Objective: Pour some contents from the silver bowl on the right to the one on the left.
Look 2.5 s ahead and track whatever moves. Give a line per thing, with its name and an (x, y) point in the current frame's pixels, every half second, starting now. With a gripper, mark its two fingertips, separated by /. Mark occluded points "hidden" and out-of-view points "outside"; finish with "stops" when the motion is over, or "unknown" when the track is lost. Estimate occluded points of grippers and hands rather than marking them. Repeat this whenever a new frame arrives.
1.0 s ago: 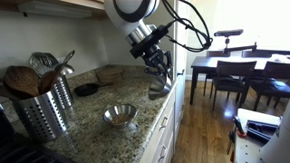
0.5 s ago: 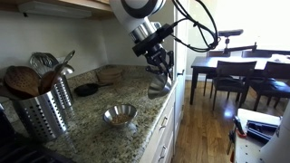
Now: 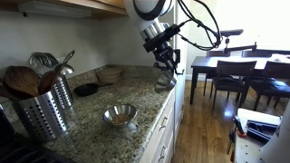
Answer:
silver bowl: (166, 81) (164, 82) (162, 82) (156, 84) (152, 84) (149, 86)
gripper: (176, 74)/(175, 74) (173, 74)/(171, 75) (172, 75)/(171, 76) (167, 78)/(166, 78) (161, 81)/(160, 82) (157, 81)/(153, 83)

